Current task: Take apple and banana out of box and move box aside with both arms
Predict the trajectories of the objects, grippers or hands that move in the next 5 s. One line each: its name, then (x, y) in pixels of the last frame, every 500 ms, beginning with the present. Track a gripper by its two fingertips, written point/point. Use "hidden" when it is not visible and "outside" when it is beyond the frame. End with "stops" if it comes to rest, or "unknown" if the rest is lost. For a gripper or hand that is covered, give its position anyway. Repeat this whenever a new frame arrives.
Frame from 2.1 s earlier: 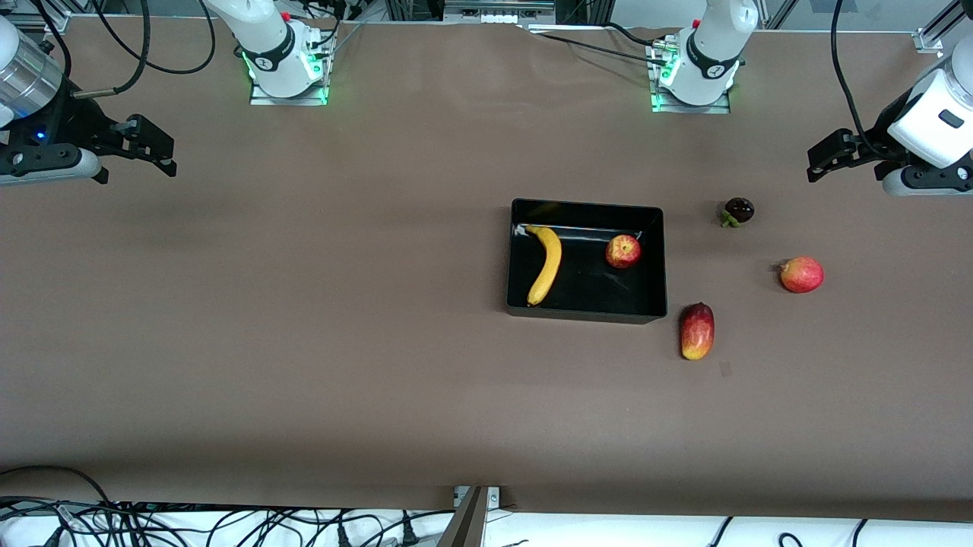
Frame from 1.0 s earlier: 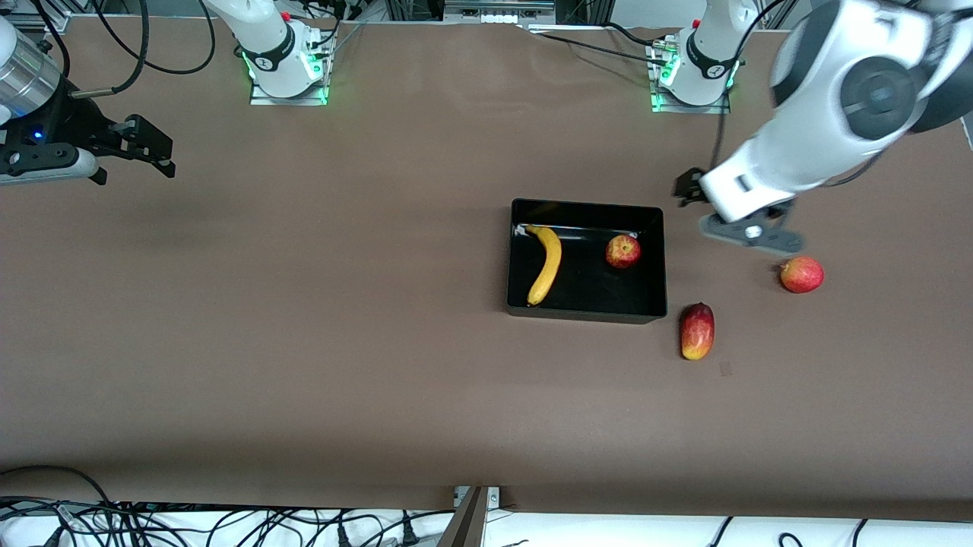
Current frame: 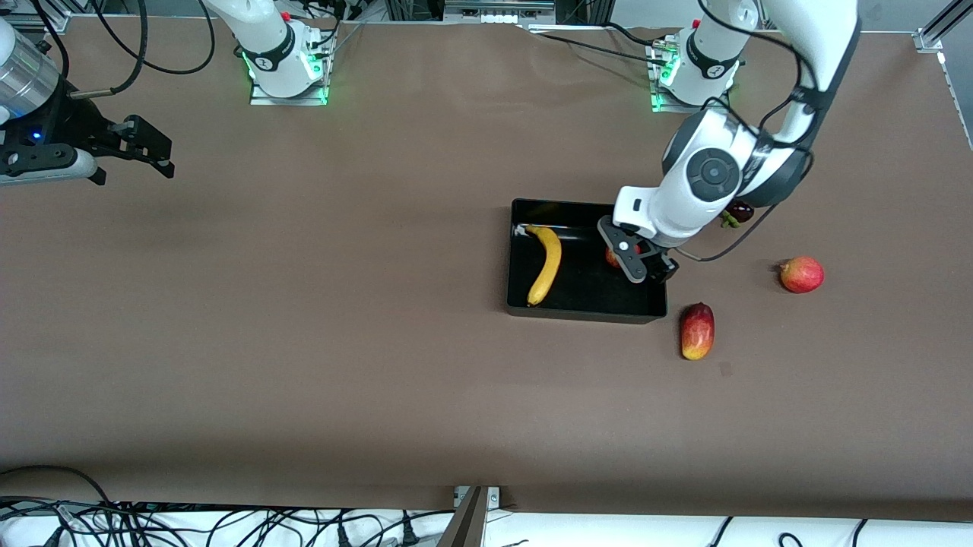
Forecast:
red-yellow apple: (623, 251) (623, 253) (622, 255) (635, 257) (698, 241) hidden hidden (696, 242) stops
robot's left gripper: (622, 237)/(645, 273) (613, 236)/(630, 271) (620, 242)/(630, 268) (625, 246)/(637, 272) (688, 223)/(712, 249) (695, 231)/(717, 251) (688, 230)/(716, 257) (667, 227)/(707, 250) (551, 236)/(593, 241) (528, 249)/(565, 255) (542, 251)/(557, 254)

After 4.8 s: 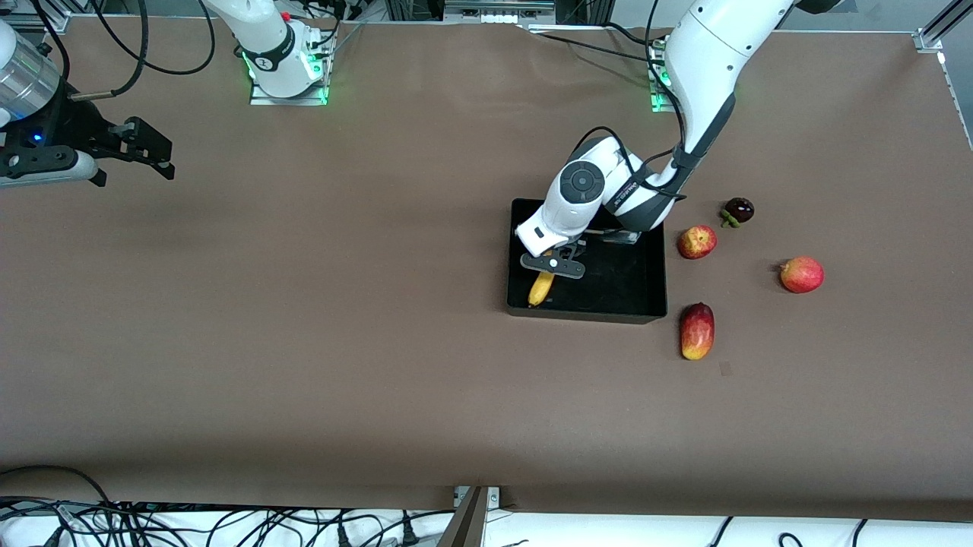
yellow banana: (546, 264) (553, 257) (641, 260) (701, 287) (742, 311) stops
black plastic box: (587, 260) (587, 260) (587, 260) (587, 260) (587, 260) (587, 260) (587, 260) (574, 263) (561, 267) (482, 275) (358, 281)
robot's left gripper: (533, 250)/(558, 255) (558, 247)/(574, 249) (637, 247)/(657, 248) (747, 274)/(766, 273) (738, 302)/(755, 301) (741, 304)/(768, 304) (768, 267)/(820, 268) (796, 175)/(861, 179) (802, 174)/(865, 176) (804, 175)/(866, 177) (812, 173)/(875, 173)
robot's right gripper: (106, 180)/(169, 174) (116, 194)/(177, 186) (123, 203)/(184, 195) (187, 196)/(243, 183) (333, 238)/(382, 235) (445, 242)/(490, 245) (492, 241)/(533, 246) (502, 248)/(517, 250) (498, 254)/(500, 254) (406, 268)/(409, 268) (254, 283)/(257, 283)

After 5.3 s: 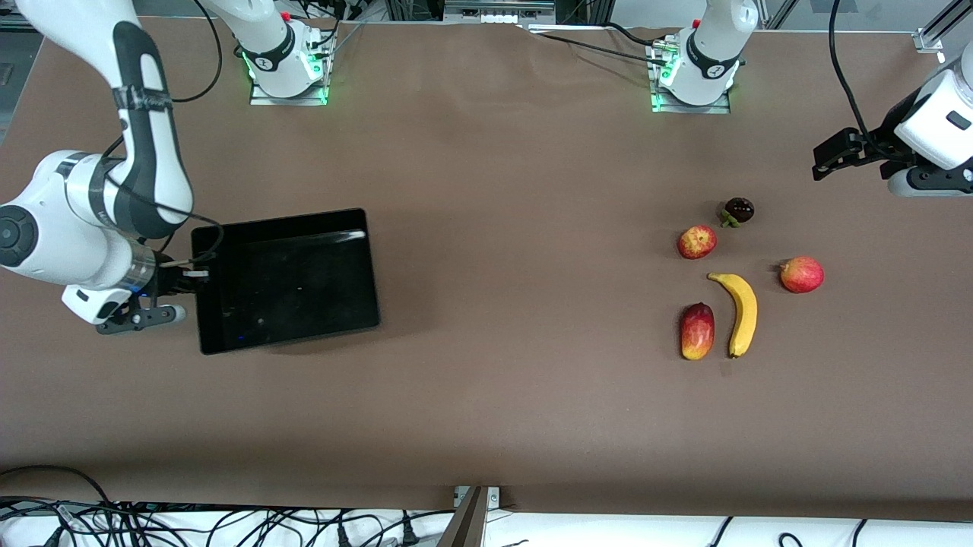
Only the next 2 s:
robot's left gripper: (816, 175)/(879, 174) (825, 183)/(887, 181) (839, 187)/(901, 184) (830, 196)/(891, 194) (832, 196)/(894, 194)
robot's right gripper: (202, 289)/(205, 288) (198, 281)/(201, 280) (206, 276)/(208, 276) (191, 283)/(223, 281) (135, 218)/(187, 211)

